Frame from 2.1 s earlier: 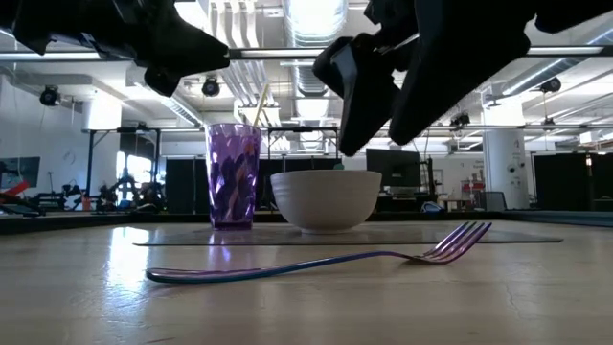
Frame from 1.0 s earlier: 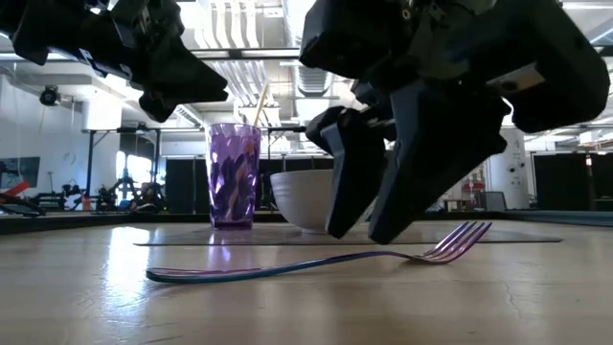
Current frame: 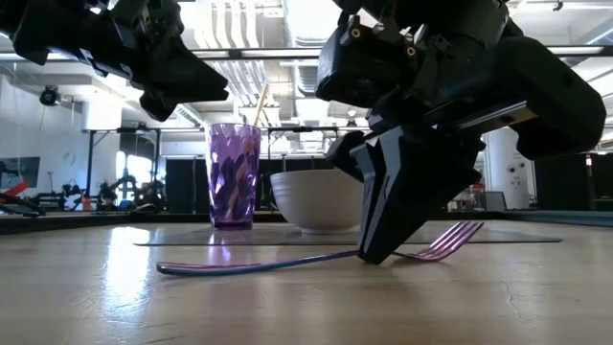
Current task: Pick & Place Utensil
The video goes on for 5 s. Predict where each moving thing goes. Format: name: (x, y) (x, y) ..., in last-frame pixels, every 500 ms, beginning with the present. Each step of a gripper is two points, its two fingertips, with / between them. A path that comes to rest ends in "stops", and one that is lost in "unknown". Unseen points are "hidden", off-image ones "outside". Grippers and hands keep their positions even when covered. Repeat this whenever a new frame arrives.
iridescent metal fork: (323, 255) (345, 232) (349, 113) (366, 50) (358, 74) (341, 97) (322, 126) (307, 141) (297, 158) (290, 168) (296, 154)
robot's left gripper: (226, 92)/(227, 83) (225, 93)/(225, 83) (226, 91)/(226, 81) (227, 89)/(227, 79) (227, 79)/(228, 69) (227, 70)/(227, 60) (228, 60)/(228, 50) (228, 60)/(228, 50) (227, 62)/(228, 52) stops
robot's right gripper: (377, 263)/(376, 263) (400, 235)/(400, 235) (385, 119)/(384, 119) (372, 53)/(372, 53) (356, 78)/(356, 78) (340, 95)/(340, 95) (320, 127)/(320, 127) (309, 146)/(309, 146) (297, 166)/(297, 166) (297, 174)/(297, 173) (301, 170)/(301, 170)

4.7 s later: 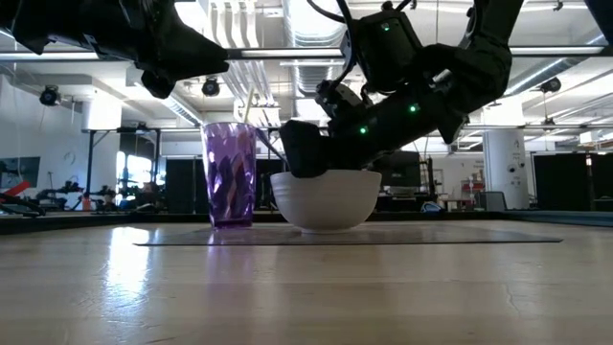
iridescent metal fork: (290, 168) (299, 147) (300, 115) (299, 80) (293, 72) (288, 67) (288, 64) (287, 63) (296, 76) (307, 76) (314, 68)
robot's left gripper: (227, 64)/(228, 54) (228, 73)/(230, 62) (244, 78)/(247, 68) (265, 69)/(268, 58) (283, 57)/(287, 45) (288, 56)/(291, 49) (290, 51)/(290, 50) (290, 51)/(290, 51) (301, 59)/(301, 59) (317, 54)/(317, 54) (319, 43)/(319, 43)
robot's right gripper: (298, 175)/(298, 175) (304, 159)/(304, 159) (309, 122)/(310, 122) (301, 83)/(302, 83) (292, 76)/(292, 76) (292, 76)/(292, 76) (291, 77)/(292, 77) (290, 85)/(299, 86) (323, 57)/(331, 63) (331, 8)/(333, 20) outside

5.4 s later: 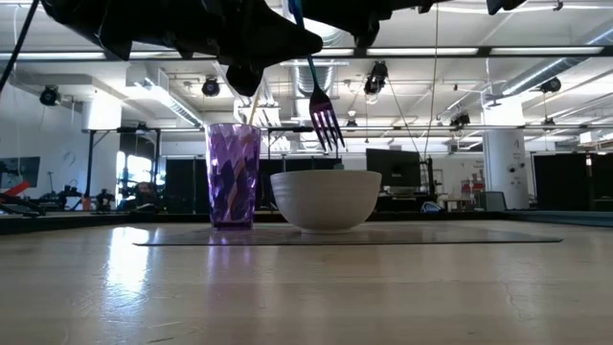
iridescent metal fork: (314, 68) (314, 68) (316, 72) (333, 80) (372, 67) (402, 63) (397, 91) (377, 123) (358, 145) (353, 159) (347, 174)
robot's left gripper: (319, 44)/(319, 44) (319, 43)/(319, 43) (319, 45)/(319, 42) (318, 53)/(319, 38) stops
robot's right gripper: outside/(291, 5) (288, 1)/(289, 2) (289, 4)/(289, 4) (300, 23)/(300, 23) (347, 20)/(347, 20) (387, 20)/(387, 20) (403, 55)/(403, 55) (381, 88)/(381, 88) (364, 115)/(364, 115) (366, 139)/(366, 139) (367, 154)/(367, 154)

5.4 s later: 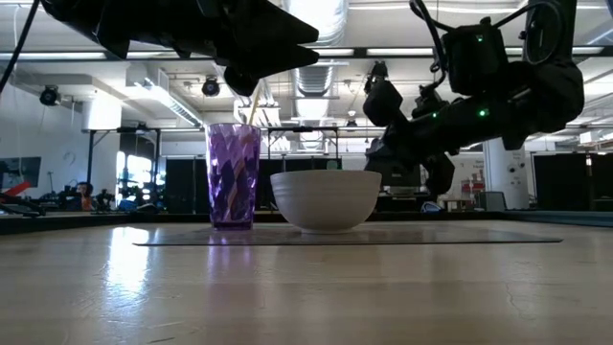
robot's left gripper: (315, 57)/(316, 38) (315, 57)/(316, 38) (315, 57)/(316, 39) (314, 61)/(315, 42) (293, 49)/(292, 29) (242, 5)/outside (193, 2)/(192, 2) (159, 30)/(159, 30) (152, 52)/(152, 52) (154, 73)/(154, 73) (155, 73)/(155, 73)
robot's right gripper: (367, 156)/(367, 156) (365, 155)/(369, 159) (361, 152)/(371, 160) (362, 153)/(376, 165) (358, 125)/(369, 138) (364, 54)/(366, 70) (405, 42)/(405, 51) (432, 18)/(432, 18) (433, 9)/(433, 9) (431, 36)/(431, 36) (439, 60)/(439, 60)

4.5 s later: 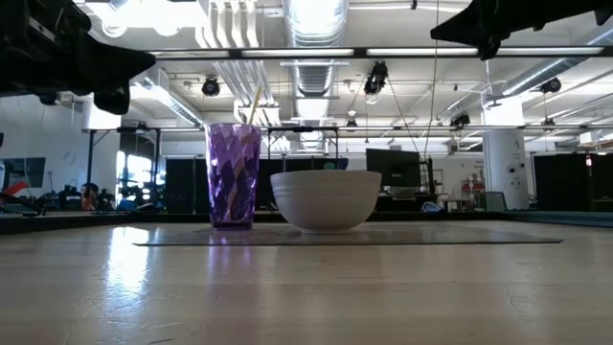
robot's right gripper: (431, 36)/(431, 36) (439, 60)/(439, 60) (451, 91)/(451, 91) (461, 80)/(461, 80) (461, 99)/(461, 99) (463, 123)/(463, 123) stops

